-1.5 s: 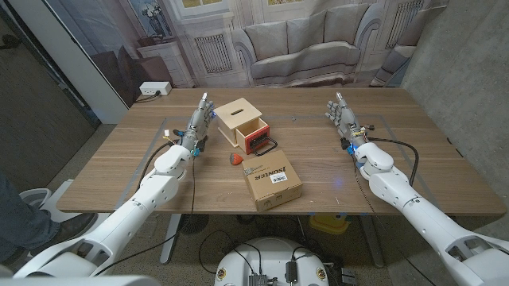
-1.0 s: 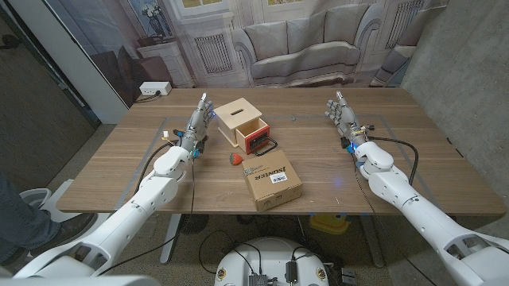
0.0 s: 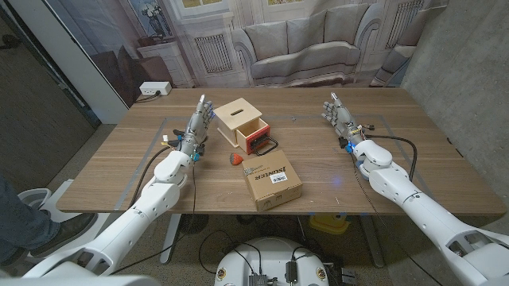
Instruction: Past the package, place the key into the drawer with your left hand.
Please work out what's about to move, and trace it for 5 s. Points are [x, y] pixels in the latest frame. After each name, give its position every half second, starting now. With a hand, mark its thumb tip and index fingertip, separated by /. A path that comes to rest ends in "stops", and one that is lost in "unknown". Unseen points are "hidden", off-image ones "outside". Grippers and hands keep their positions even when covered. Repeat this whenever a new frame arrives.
left robot hand: [203, 95]/[210, 102] [203, 95]/[210, 102] [203, 95]/[211, 101] [208, 94]/[216, 99] [209, 95]/[216, 100] [206, 99]/[212, 103] [203, 103]/[207, 108] [199, 105]/[203, 109] [200, 106]/[200, 108] [204, 102]/[200, 100] [207, 102]/[203, 97]
right robot hand: [332, 94]/[325, 103] [333, 93]/[325, 102] [333, 92]/[325, 102] [341, 90]/[333, 100] [344, 92]/[335, 101] [345, 93]/[336, 102] [344, 94]/[336, 103] [344, 94]/[336, 103] [346, 95]/[336, 103] [348, 97]/[340, 105] [349, 98]/[340, 105]

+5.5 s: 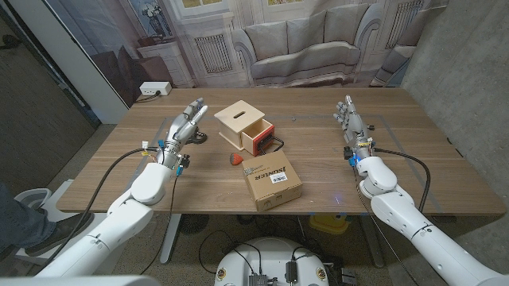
left robot hand: [206, 106]/[201, 99] [209, 112]/[203, 102] [211, 118]/[205, 105] [211, 122]/[205, 107] [210, 126]/[205, 109] [210, 132]/[203, 112] [209, 138]/[201, 115] [211, 144]/[203, 119] [215, 148]/[206, 122] [217, 152]/[210, 126] [219, 156]/[213, 130]
right robot hand: [348, 96]/[340, 103] [347, 97]/[339, 104] [349, 98]/[341, 105] [351, 98]/[343, 106] [351, 98]/[344, 105] [352, 99]/[345, 105] [353, 100]/[346, 106] [358, 99]/[351, 105] [365, 97]/[357, 103] [371, 96]/[364, 102] [377, 95]/[370, 102]

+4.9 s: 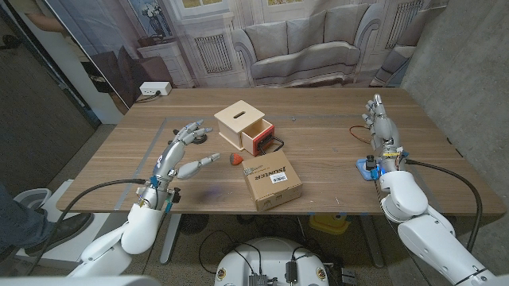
left robot hand: [219, 155]/[212, 130] [219, 159]/[214, 133] [219, 162]/[217, 137] [220, 166]/[219, 141] [221, 167]/[224, 142] [221, 170]/[225, 147] [220, 172]/[228, 153] [224, 171]/[231, 156] [226, 171]/[233, 159] [229, 172]/[235, 162] [230, 172]/[236, 164]
right robot hand: [377, 95]/[370, 102] [379, 95]/[371, 101] [381, 94]/[373, 101] [383, 93]/[375, 101] [383, 92]/[375, 101] [383, 91]/[376, 100] [386, 93]/[378, 102] [391, 94]/[383, 102] [399, 95]/[390, 103] stops

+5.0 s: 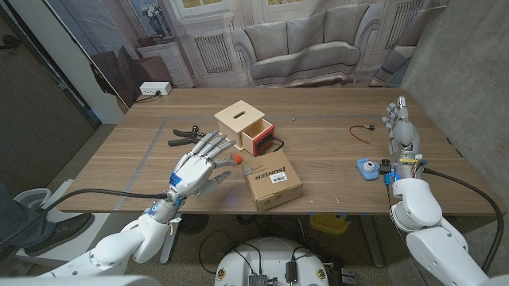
left robot hand: [230, 172]/[236, 164] [232, 174]/[239, 165] [236, 174]/[242, 166] [240, 176]/[245, 169] [242, 177]/[247, 170] [243, 175]/[248, 169] [245, 174]/[247, 169] stops

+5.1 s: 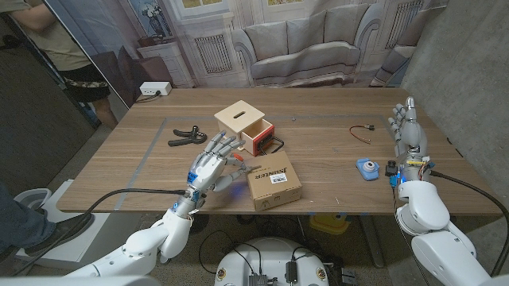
small metal key: [252, 168] [251, 165] [251, 162] [251, 157] [250, 148] [249, 139] [249, 131] [247, 123] [245, 116] [244, 113] [245, 112]
left robot hand: [244, 170]/[244, 166] [243, 167]/[244, 163] [243, 164]/[243, 160] [243, 160]/[243, 155] [242, 151]/[242, 146] [241, 142]/[241, 137] [241, 133]/[241, 129] [240, 126]/[240, 122] [239, 119]/[239, 116] [239, 116]/[238, 113] [240, 114]/[238, 111]
right robot hand: [410, 98]/[398, 106] [412, 98]/[400, 106] [414, 98]/[402, 106] [416, 97]/[403, 105] [418, 98]/[405, 105] [420, 99]/[406, 106] [421, 102]/[406, 108] [422, 103]/[407, 110] [424, 105]/[408, 111] [425, 108]/[409, 113] [426, 110]/[410, 116]

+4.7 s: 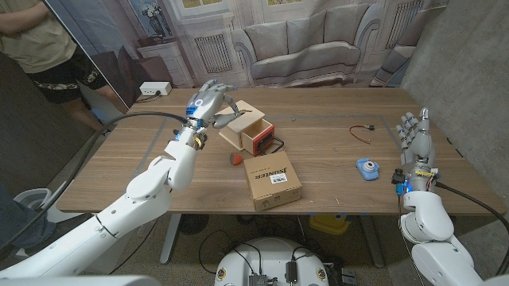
small metal key: [244, 112] [245, 112] [246, 112] [248, 113] [250, 116] [251, 119] [253, 122] [254, 126] [254, 129] [254, 132] hidden
left robot hand: [239, 114]/[238, 112] [240, 114]/[239, 111] [241, 114]/[240, 111] [243, 115]/[242, 112] [245, 118]/[244, 115] [248, 120]/[247, 117] [251, 122]/[251, 118] [251, 124]/[251, 121] [251, 125]/[252, 121] [250, 124]/[252, 120] [249, 123]/[254, 116]
right robot hand: [425, 109]/[409, 114] [427, 111]/[410, 117] [428, 113]/[411, 118] [427, 113]/[411, 118] [427, 113]/[410, 119] [428, 114]/[410, 119] [429, 117]/[412, 122] [429, 118]/[412, 123] stops

